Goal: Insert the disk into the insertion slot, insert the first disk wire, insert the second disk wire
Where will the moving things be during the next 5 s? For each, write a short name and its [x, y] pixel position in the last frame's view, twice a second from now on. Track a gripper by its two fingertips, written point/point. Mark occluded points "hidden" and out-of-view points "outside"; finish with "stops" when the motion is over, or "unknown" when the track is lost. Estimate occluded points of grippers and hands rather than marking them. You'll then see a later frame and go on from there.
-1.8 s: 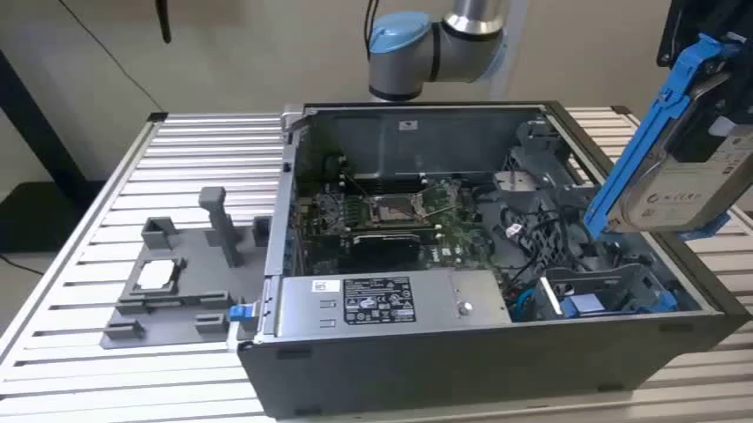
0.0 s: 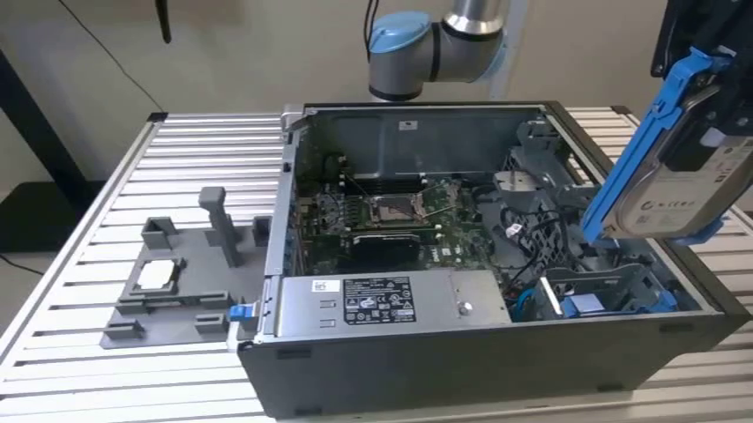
hard disk in blue caddy: [682, 163] [676, 172] [671, 181] [665, 189] [660, 195] [656, 201] [651, 206] [647, 211] [643, 216] [638, 221] [636, 225]
gripper: [659, 149]/[679, 167] [653, 157]/[672, 176] [647, 166]/[665, 185] [642, 174]/[659, 192] [638, 178]/[656, 197] [634, 185]/[652, 204] [629, 192]/[646, 211] [624, 198]/[640, 217] [620, 201]/[636, 220] [619, 204]/[634, 223] [616, 208]/[630, 227]

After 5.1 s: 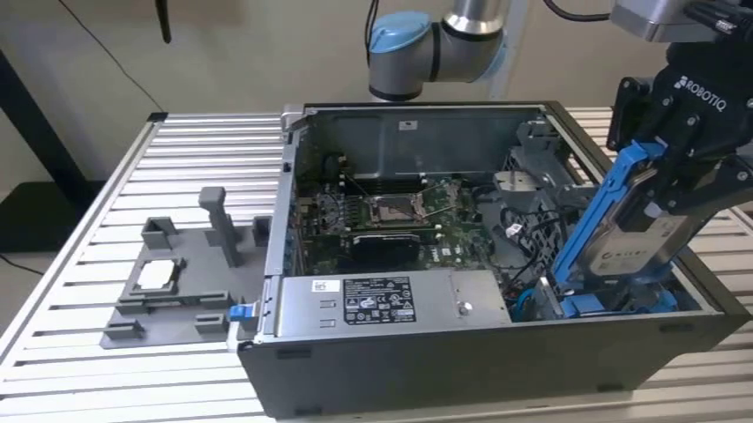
hard disk in blue caddy: [635, 226] [633, 229] [629, 236] [627, 239] [625, 239] [622, 244] [617, 250] [612, 256] [606, 267] [601, 282] [595, 297]
gripper: [615, 209]/[630, 228] [613, 214]/[628, 233] [611, 218]/[625, 237] [608, 221]/[623, 240] [606, 221]/[620, 240] [601, 227]/[614, 245] [597, 233]/[610, 252] [593, 239]/[605, 258] [589, 246]/[601, 264] stops

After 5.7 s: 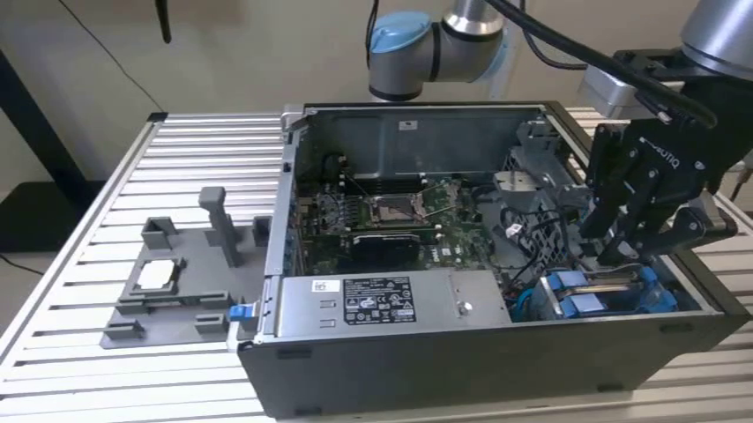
gripper: [590, 237]/[607, 262] [593, 231]/[610, 256] [596, 227]/[613, 252] [598, 219]/[614, 245] [606, 216]/[622, 241] [614, 214]/[631, 239] [620, 212]/[639, 237] [620, 211]/[640, 236] [618, 211]/[639, 236] stops

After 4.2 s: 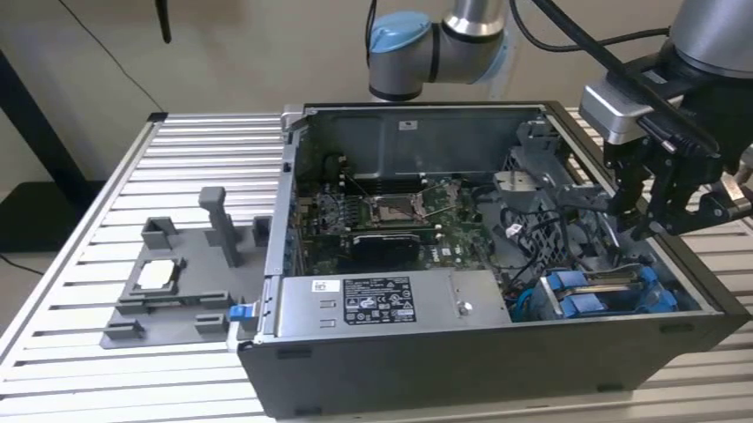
gripper: [618, 211]/[639, 236] [619, 212]/[638, 235] [625, 220]/[632, 228] [625, 220]/[631, 227] [626, 221]/[632, 229] [628, 224]/[634, 232] [632, 228]/[638, 235] [636, 231]/[643, 238] [637, 234]/[643, 241] [636, 239]/[642, 247] [634, 243]/[639, 250]

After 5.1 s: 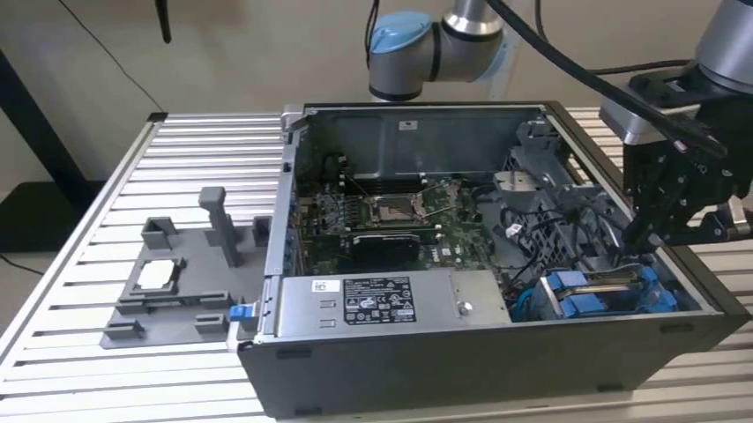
gripper: [633, 243]/[638, 250] [626, 245]/[631, 253] [620, 247]/[625, 254] [615, 249]/[620, 257] [613, 251]/[618, 259] [617, 253]/[622, 260] [622, 255]/[627, 262] [621, 258]/[626, 265] stops

